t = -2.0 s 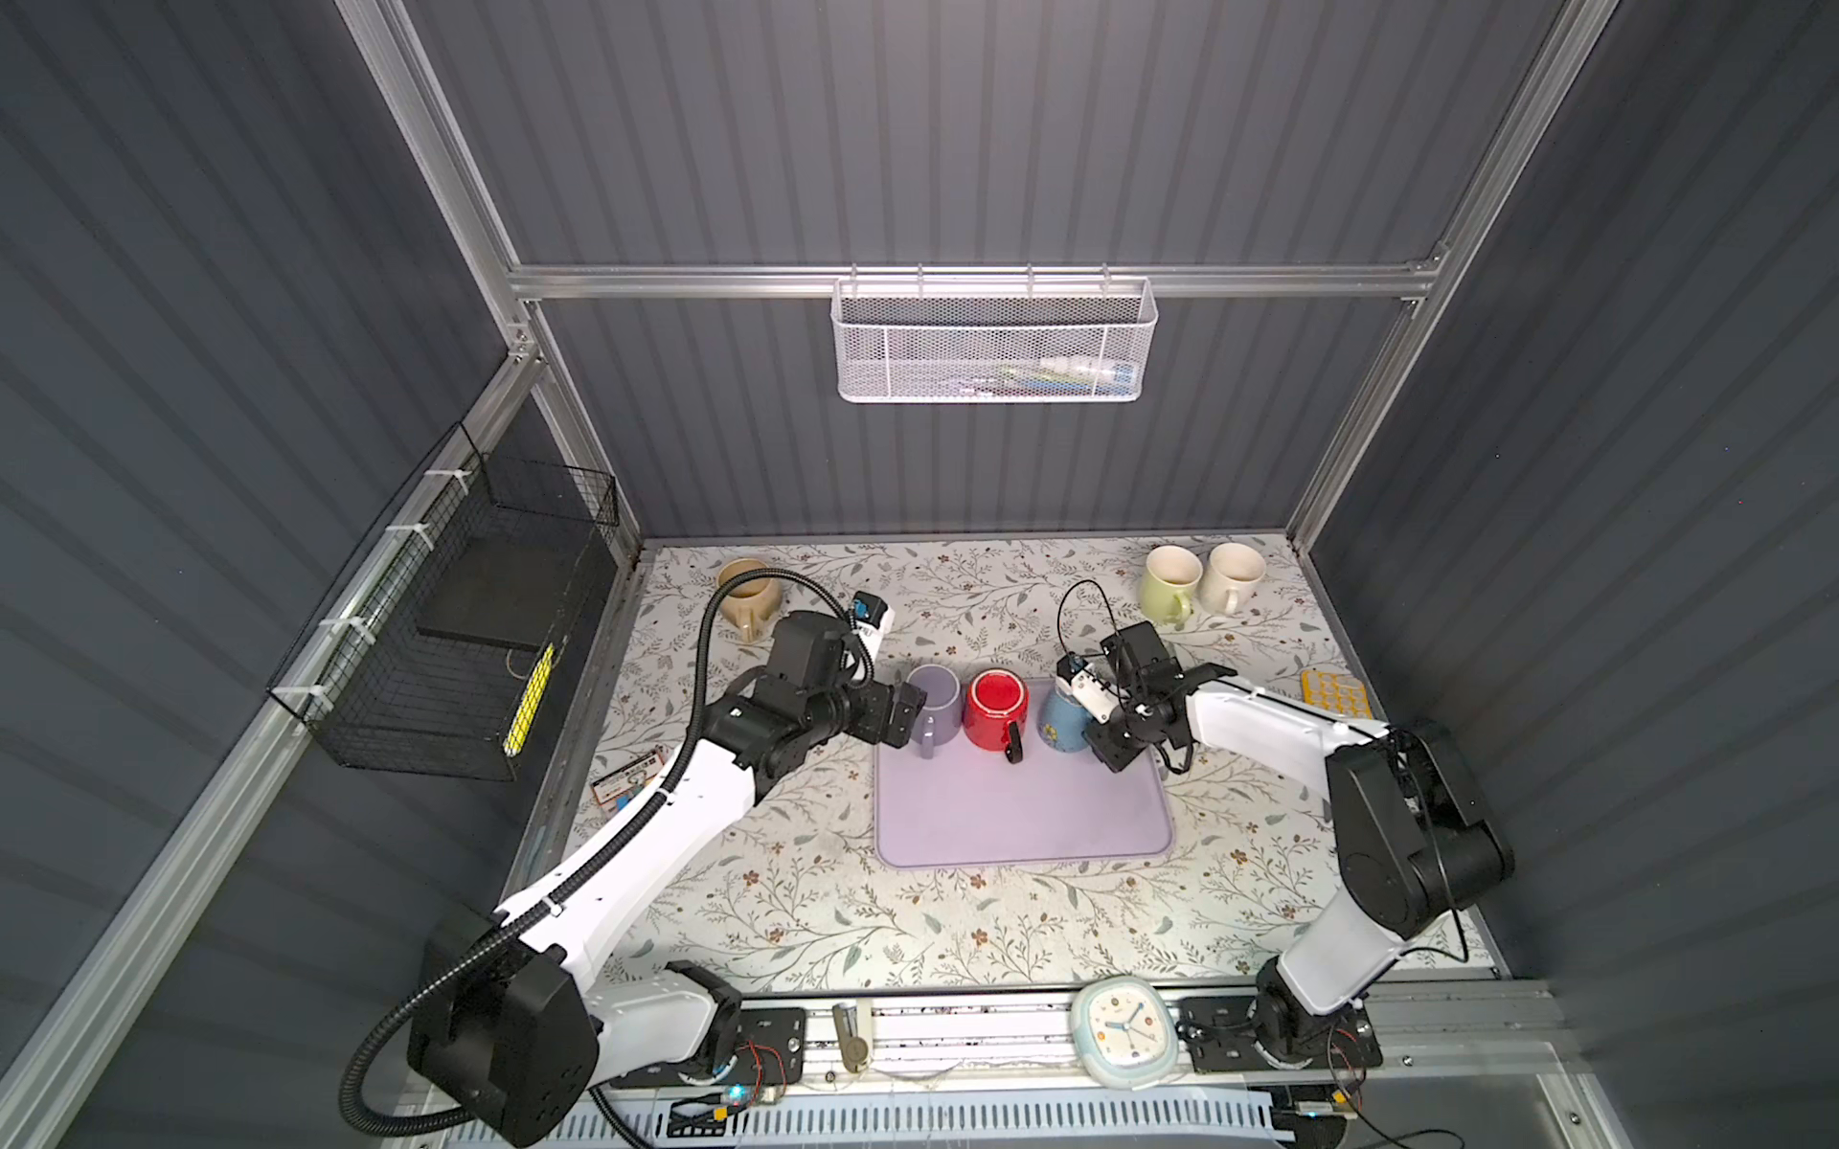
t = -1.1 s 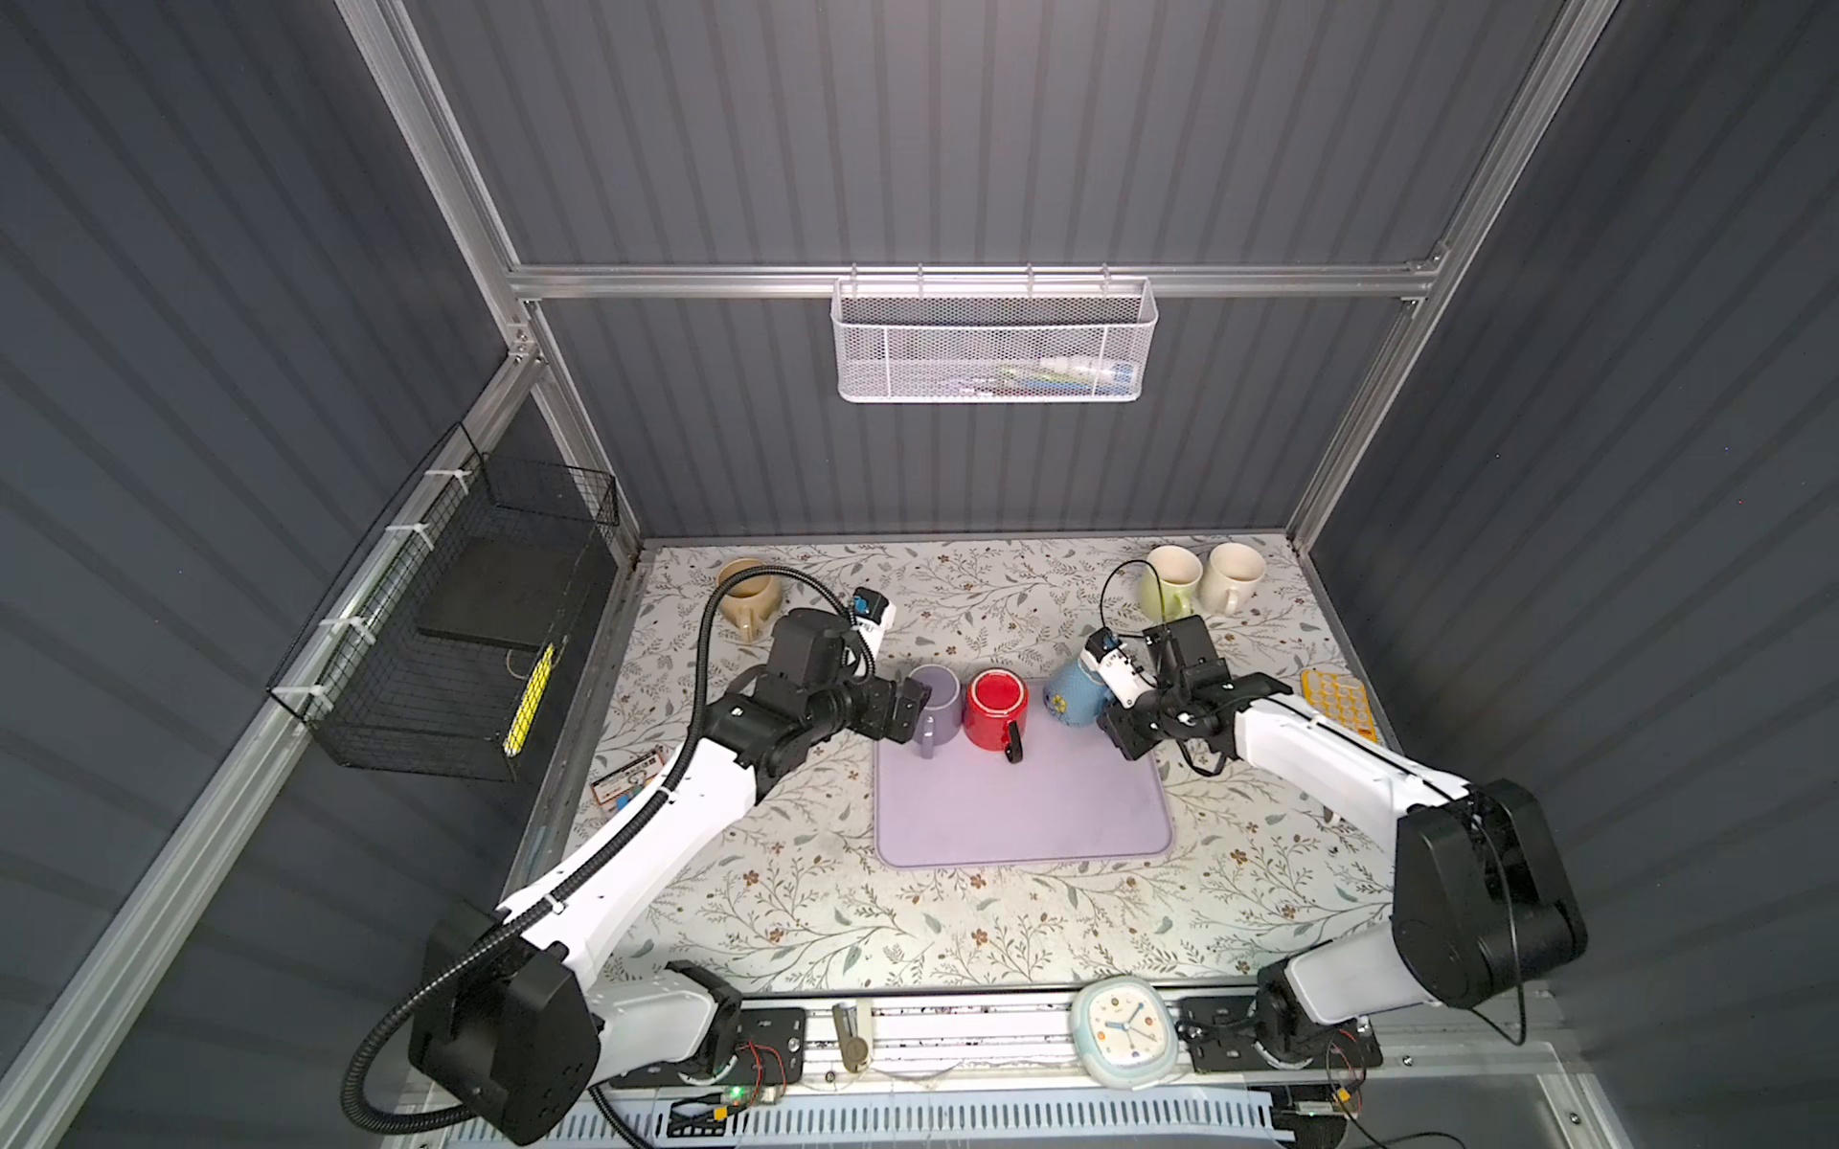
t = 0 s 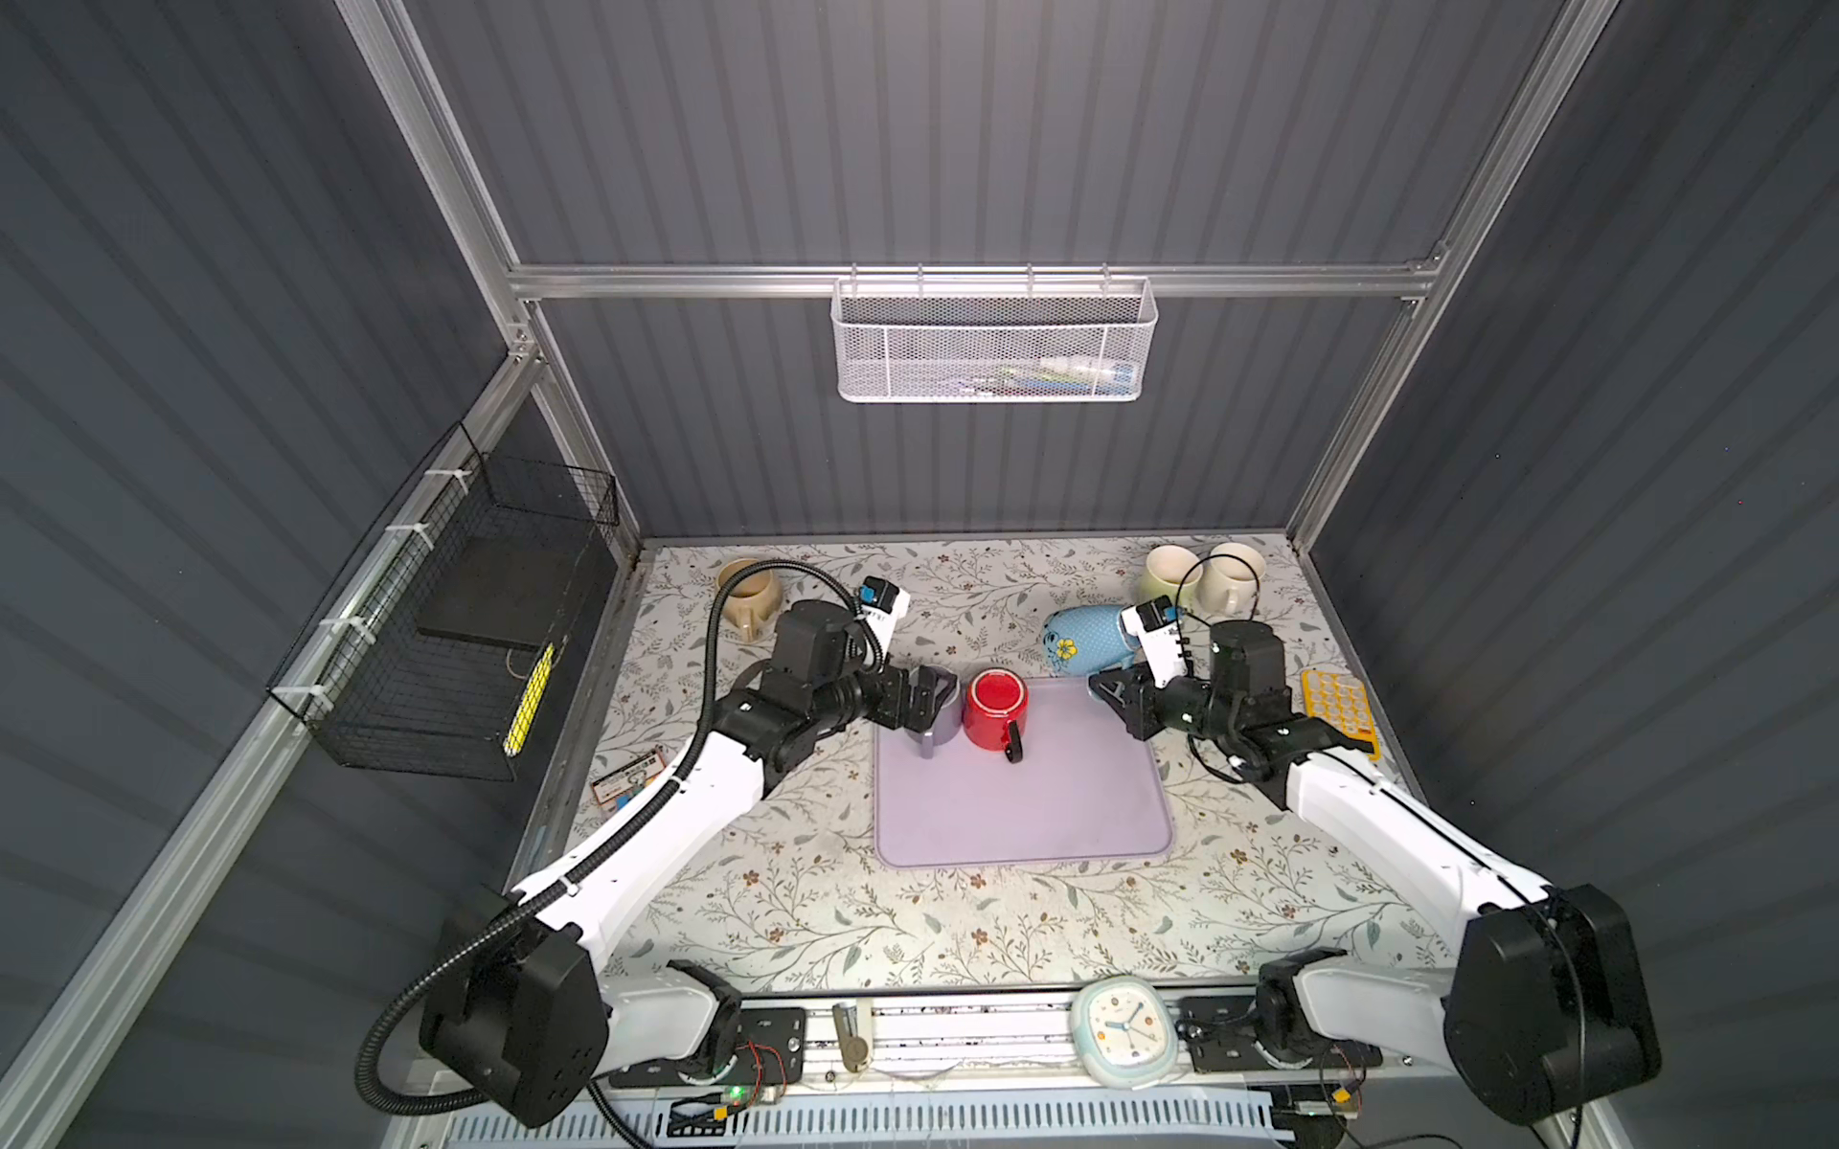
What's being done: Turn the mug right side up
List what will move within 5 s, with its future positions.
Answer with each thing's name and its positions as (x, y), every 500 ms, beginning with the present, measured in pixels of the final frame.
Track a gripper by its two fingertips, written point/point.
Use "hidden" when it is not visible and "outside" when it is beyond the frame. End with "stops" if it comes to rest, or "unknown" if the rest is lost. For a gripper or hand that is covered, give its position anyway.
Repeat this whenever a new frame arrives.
blue mug: (1086, 638) (1081, 631) (1075, 624) (1065, 625) (1057, 626) (1048, 625) (1041, 623) (1037, 623) (1017, 620) (980, 612) (932, 588)
left gripper: (945, 710)/(957, 678) (980, 703)/(992, 674) (1018, 696)/(1029, 670) (1040, 681)/(1049, 662) (1047, 669)/(1054, 652) (1047, 660)/(1053, 645) (1046, 656)/(1052, 642) (1046, 651)/(1052, 639) (1029, 646)/(1035, 633) (995, 637)/(1001, 622) (949, 615)/(958, 595)
right gripper: (1089, 684)/(1095, 675) (1077, 678)/(1083, 670) (1065, 673)/(1071, 664) (1054, 675)/(1060, 667) (1046, 678)/(1051, 669) (1035, 678)/(1041, 669) stops

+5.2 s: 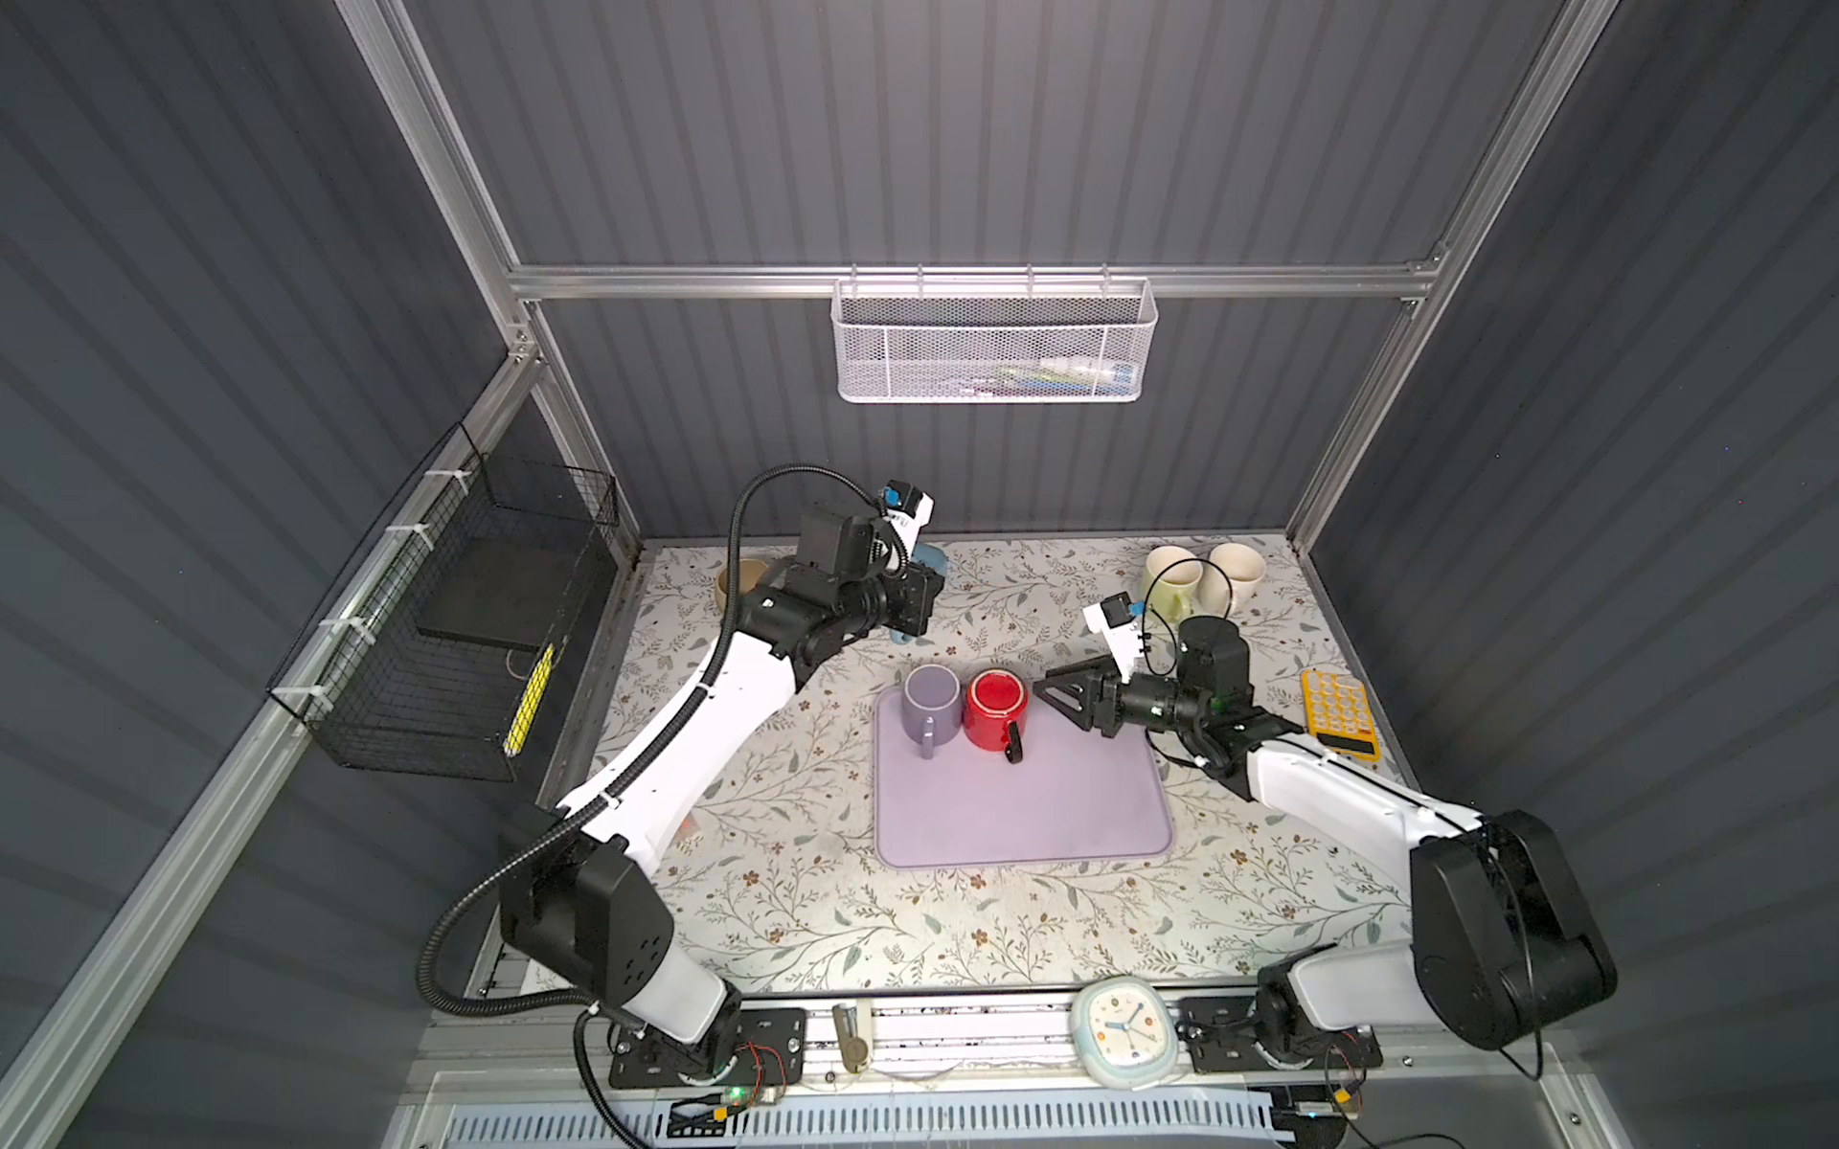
blue mug: (911, 574) (876, 577) (858, 552) (839, 558) (825, 572) (813, 583) (808, 592) stops
left gripper: (928, 603)/(940, 580) (891, 597)/(911, 580) (869, 569)/(892, 558) (851, 575)/(872, 566) (836, 589)/(859, 577) (825, 597)/(848, 586) (816, 601)/(839, 592) (814, 604)/(837, 596) (812, 605)/(837, 597) (807, 598)/(842, 592) (805, 591)/(846, 587)

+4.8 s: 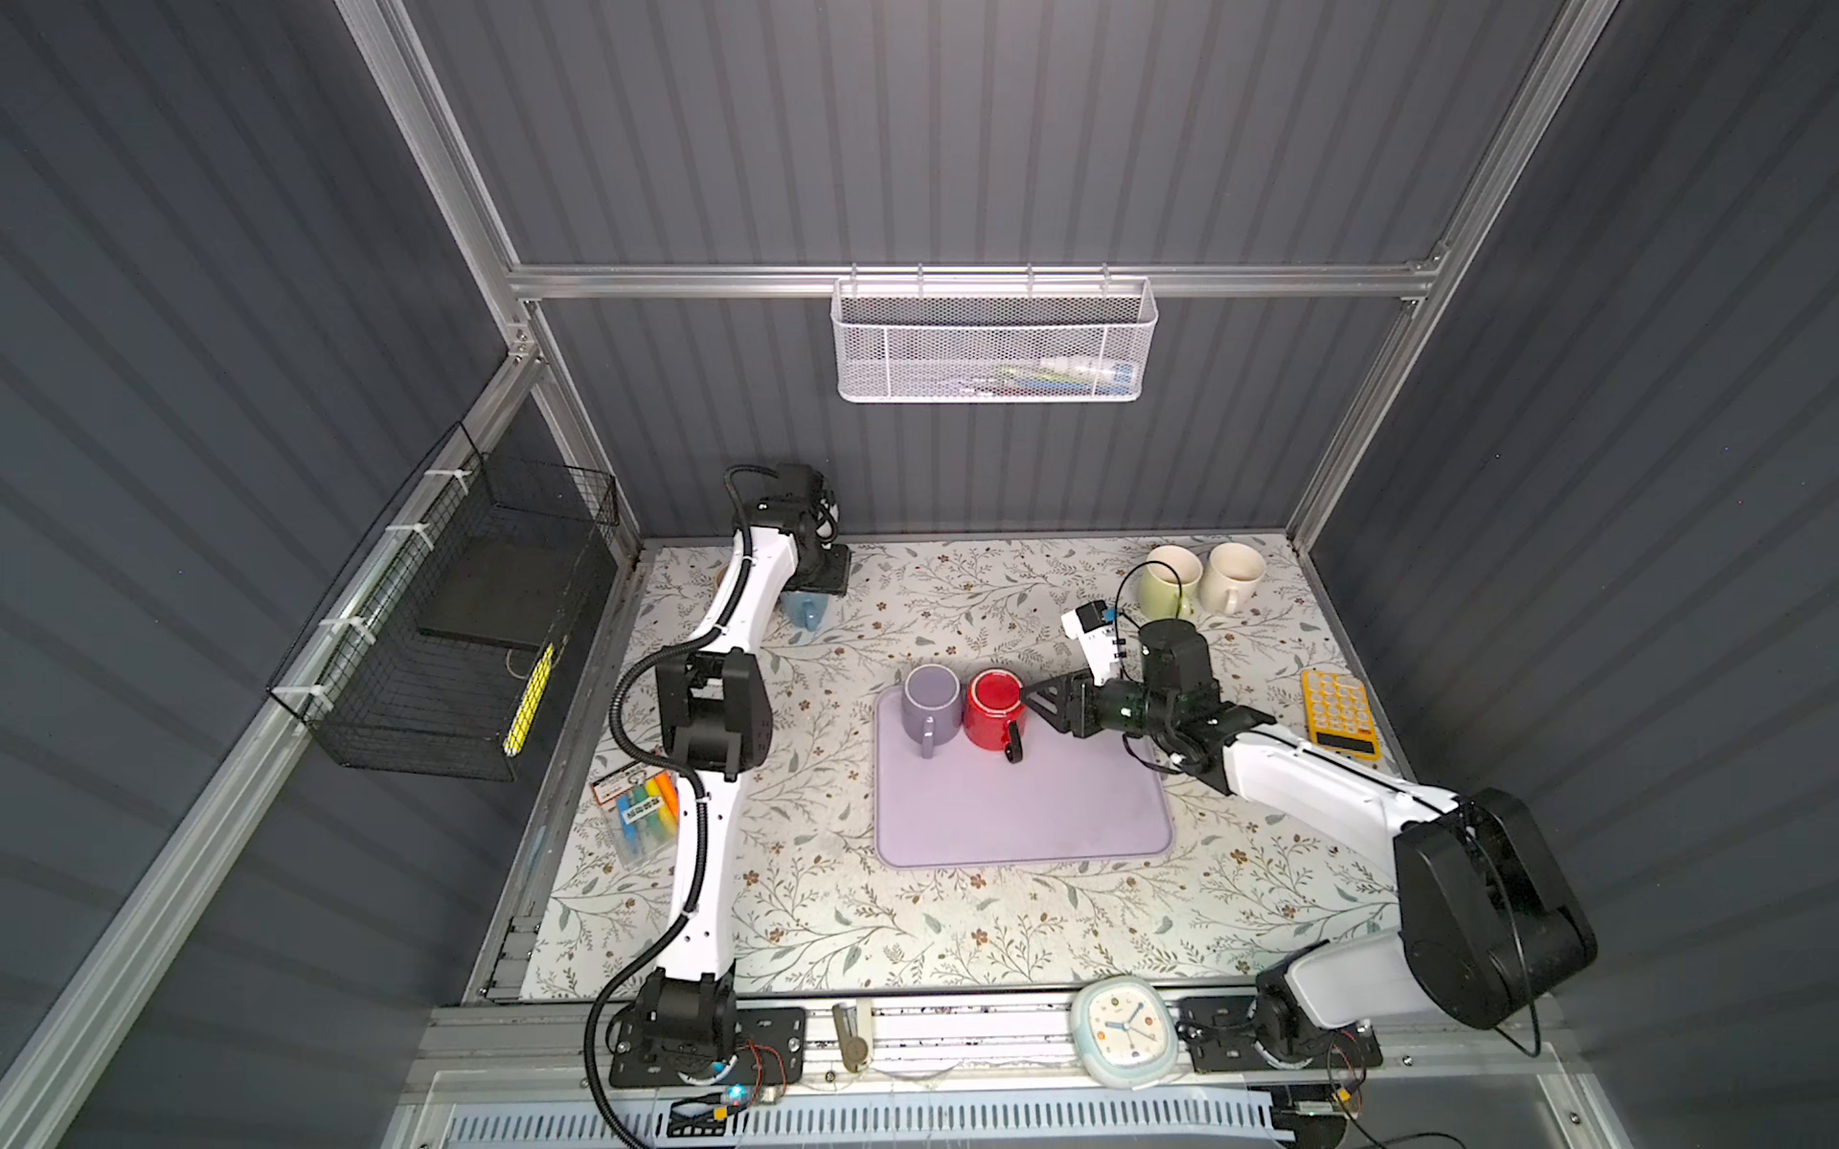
left gripper: (805, 595)/(845, 589) (805, 584)/(848, 582) (817, 573)/(855, 565) (839, 591)/(868, 569) (851, 652)/(872, 622) (856, 689)/(874, 657) (863, 694)/(880, 662) stops
right gripper: (1020, 698)/(1029, 684) (1021, 698)/(1029, 681) (1025, 701)/(1031, 684) (1028, 714)/(1034, 695) (1016, 738)/(1027, 717) (1002, 751)/(1018, 733) stops

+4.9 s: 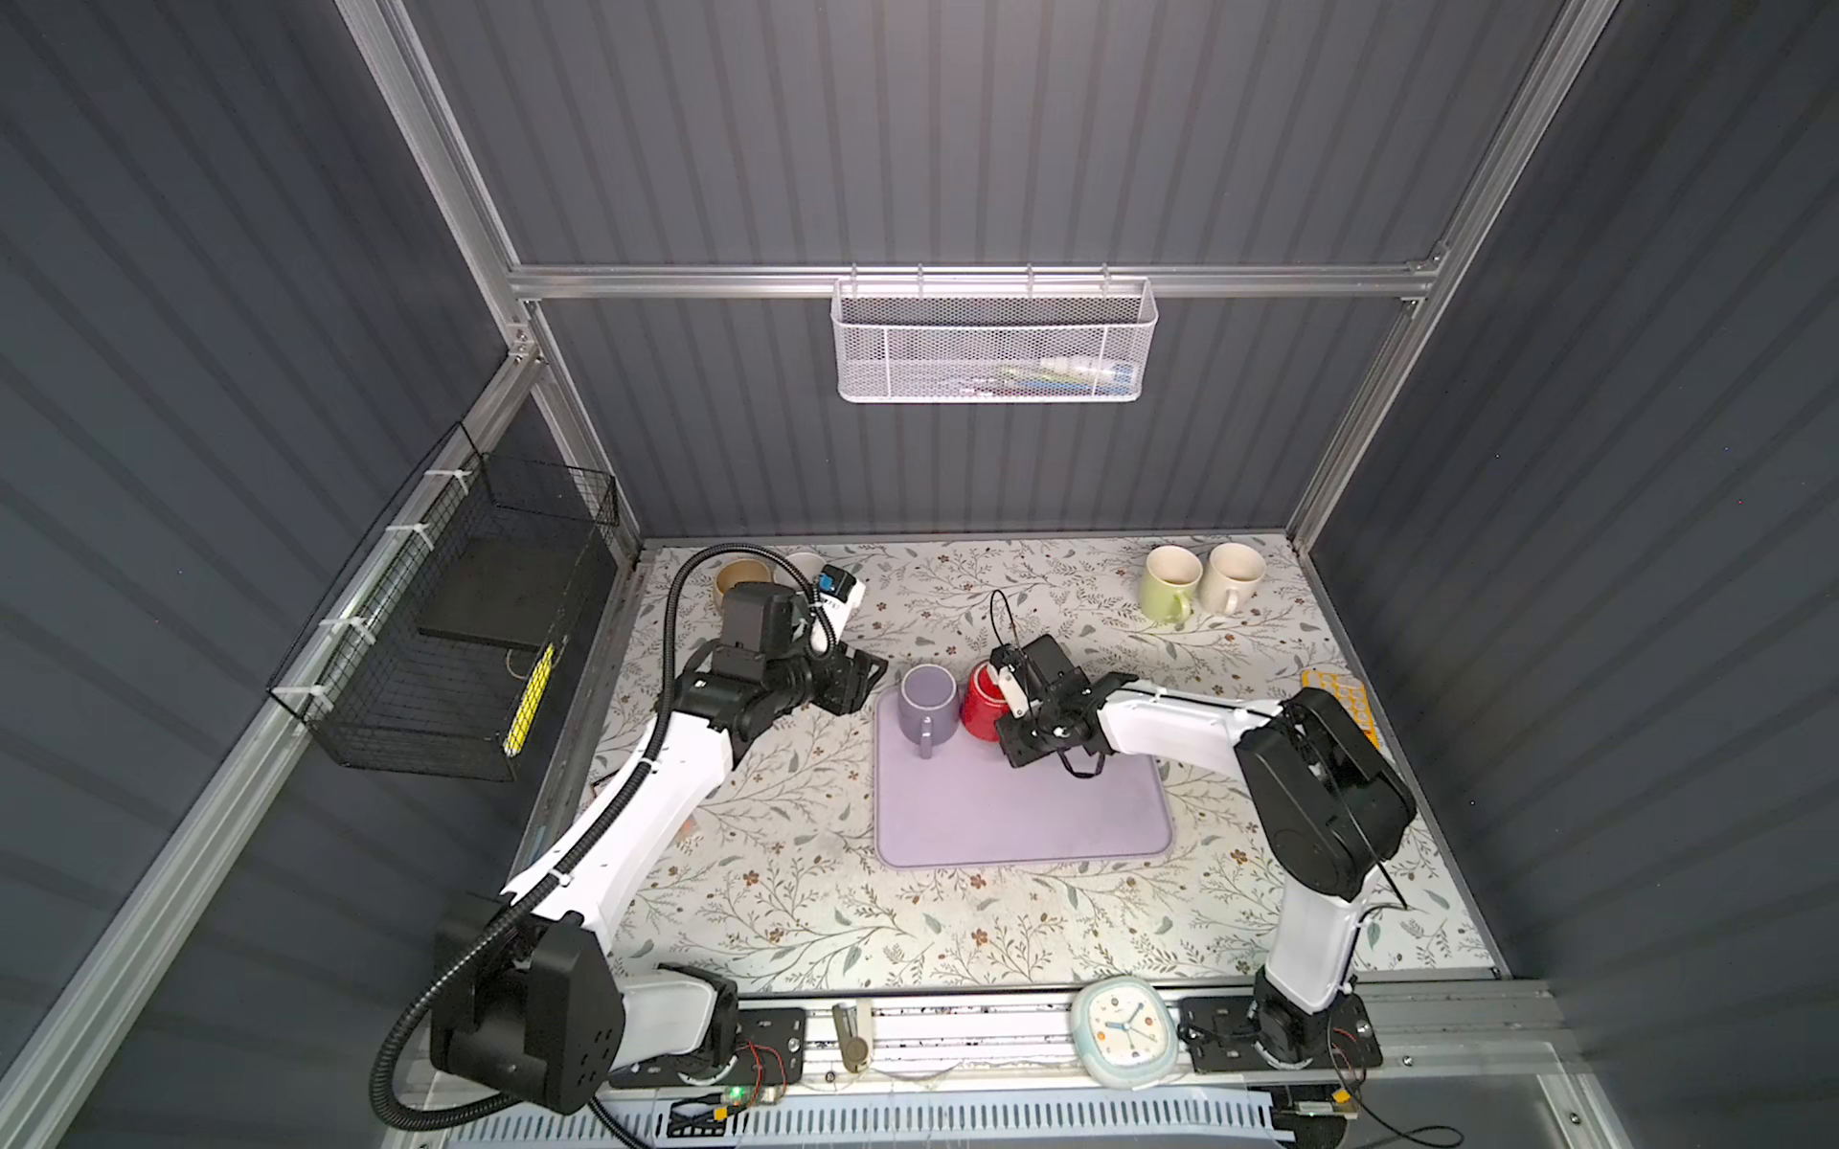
red mug: (988, 704) (997, 707) (1014, 707) (1028, 696) (1041, 677) (1055, 659) (1055, 641) (1051, 628) (1044, 618) (1034, 616) (1031, 610)
left gripper: (871, 695)/(888, 664) (874, 692)/(891, 664) (888, 687)/(903, 661) (914, 683)/(927, 659) (944, 677)/(955, 656) (974, 671)/(983, 653) (984, 665)/(993, 650) (1000, 664)/(1008, 646) (1022, 661)/(1028, 643) (1034, 642)/(1040, 625) (1032, 633)/(1038, 619)
right gripper: (997, 744)/(1009, 735) (1009, 747)/(1017, 735) (1025, 747)/(1034, 735) (1036, 738)/(1044, 727) (1043, 722)/(1050, 712) (1050, 707)/(1056, 698) (1047, 690)/(1053, 681) (1037, 679)/(1042, 671) (1030, 670)/(1036, 661) (1019, 671)/(1025, 662) (1014, 665)/(1020, 656)

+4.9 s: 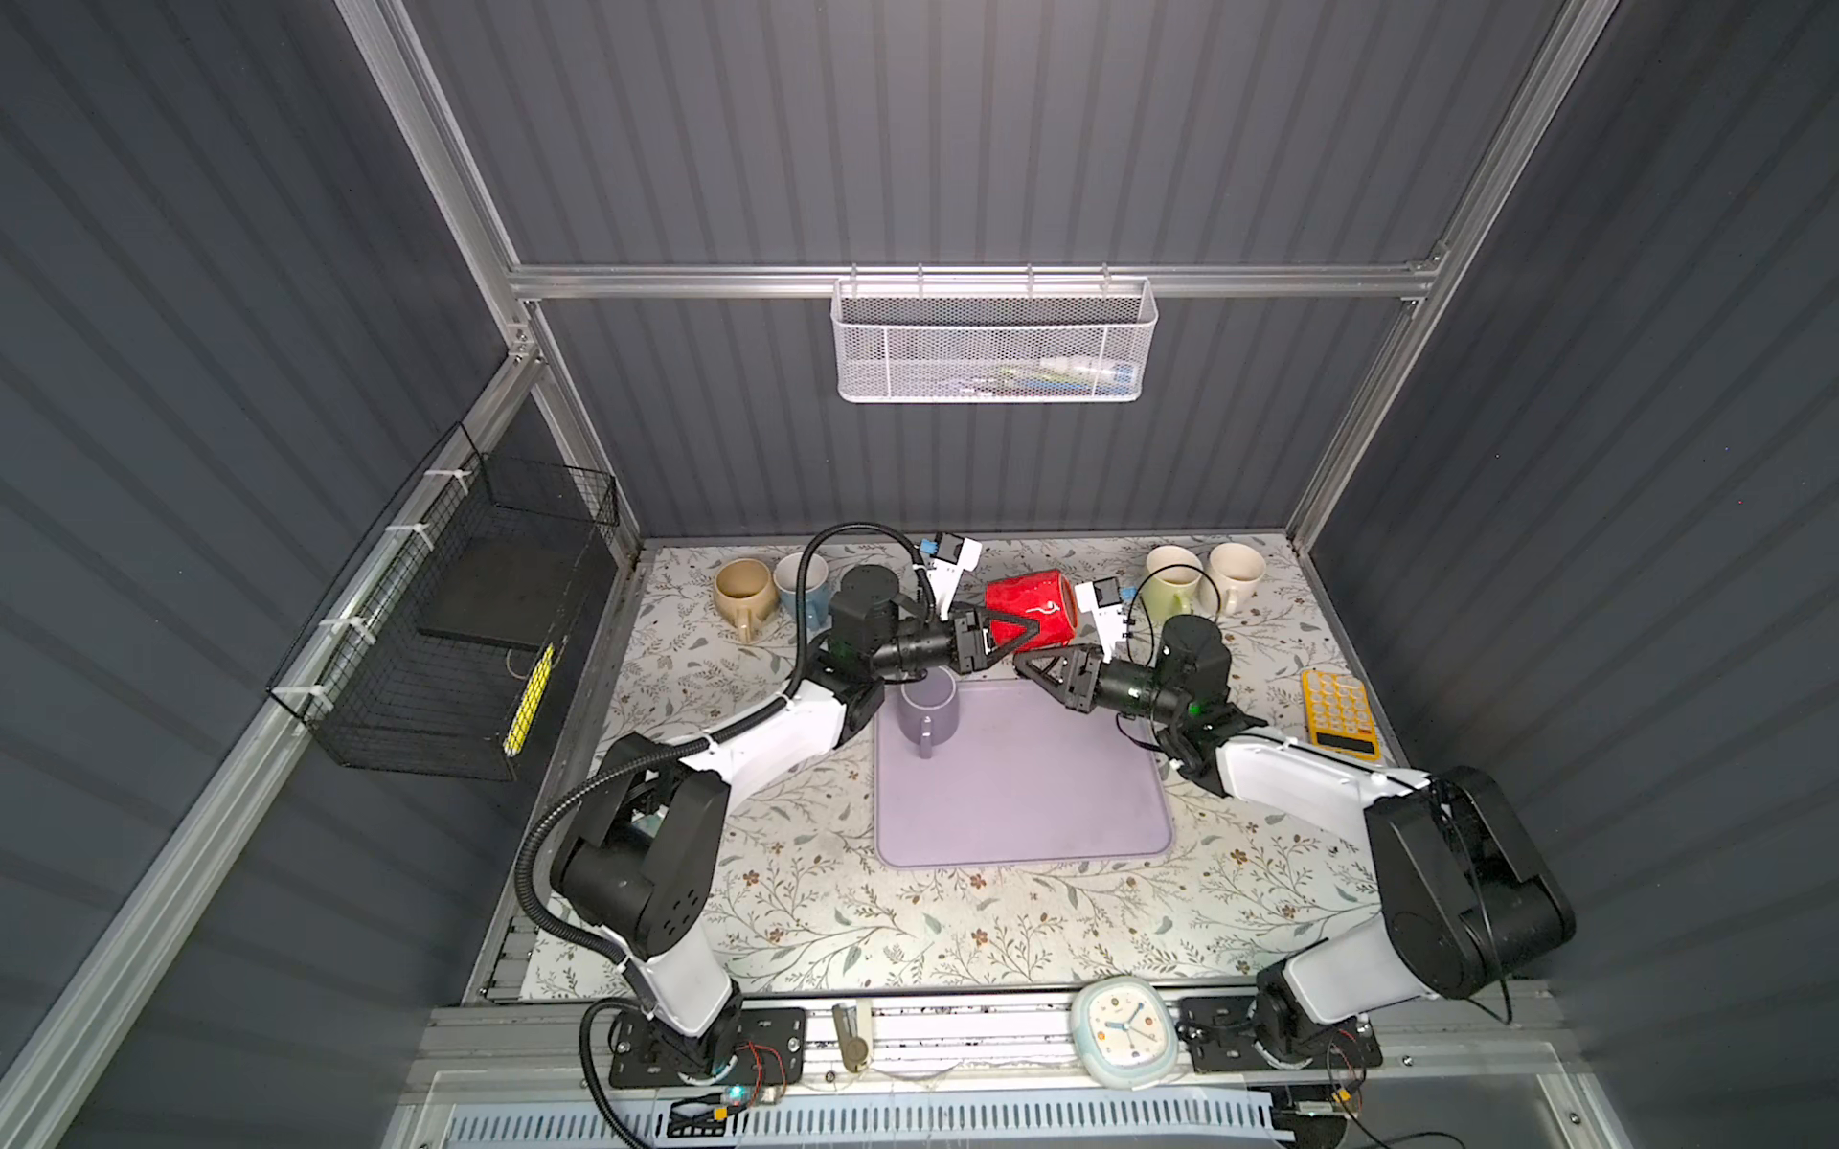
red mug: (1031, 612) (1031, 603) (1034, 601) (1034, 604) (1020, 603) (997, 597) (988, 612) (971, 609) (948, 585) (917, 577) (896, 571)
left gripper: (1031, 635)/(1037, 620) (1034, 626)/(1040, 612) (1037, 619)/(1043, 605) (1041, 620)/(1047, 605) (1032, 616)/(1038, 602) (1014, 609)/(1020, 595) (1006, 623)/(1011, 609) (986, 623)/(991, 609) (961, 603)/(968, 587) (928, 595)/(939, 579) (908, 590)/(924, 575)
right gripper: (1014, 666)/(1020, 658) (1014, 658)/(1020, 649) (1014, 655)/(1020, 647) (1012, 659)/(1020, 648) (1015, 660)/(1023, 647) (1020, 658)/(1029, 643) (1023, 661)/(1031, 643) (1023, 661)/(1031, 646) (1023, 665)/(1031, 650) (1031, 674)/(1039, 659) (1052, 693)/(1058, 676)

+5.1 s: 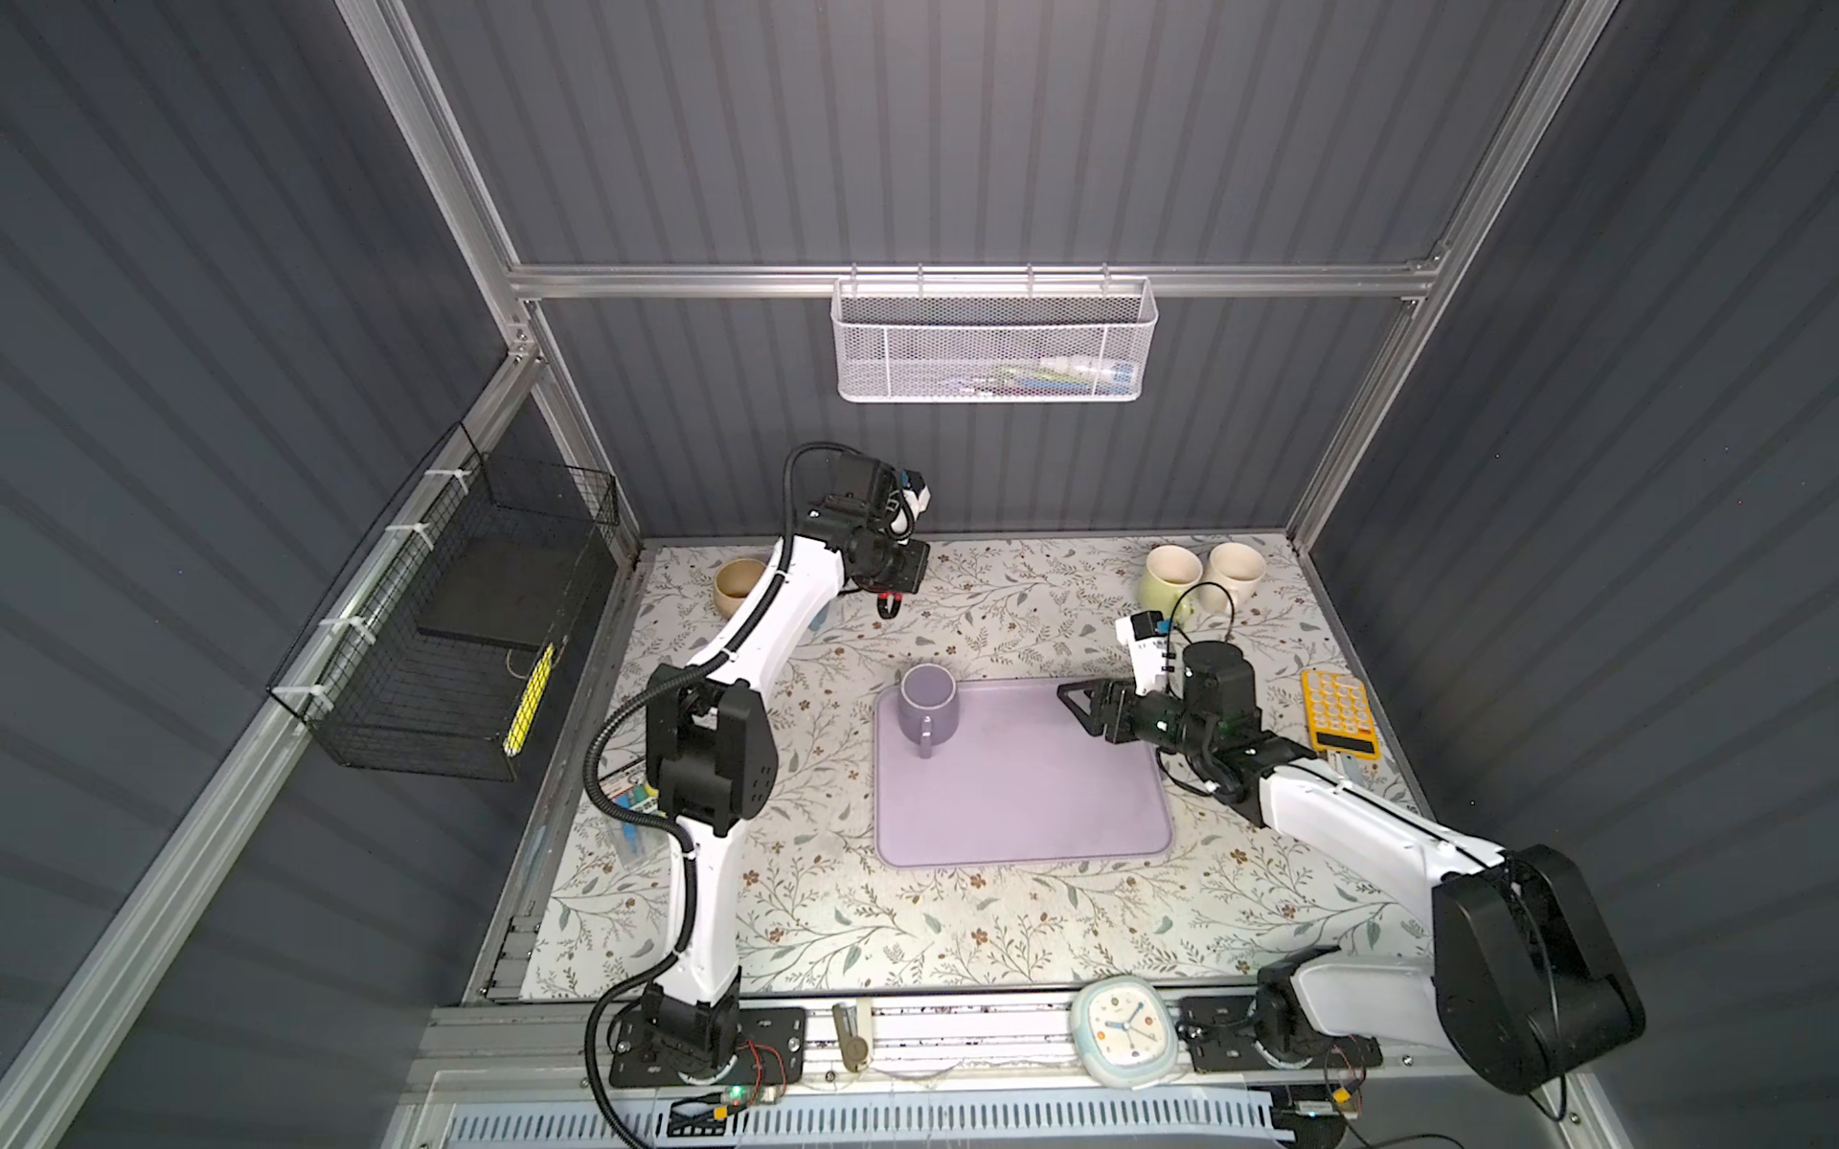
red mug: (891, 569) (882, 564) (872, 578) (868, 583) (868, 596) stops
left gripper: (902, 589)/(919, 574) (893, 584)/(910, 573) (884, 598)/(904, 587) (879, 603)/(899, 594) (876, 613)/(899, 604) (874, 614)/(900, 606) (871, 612)/(902, 606) (868, 609)/(905, 604) (865, 604)/(905, 598) stops

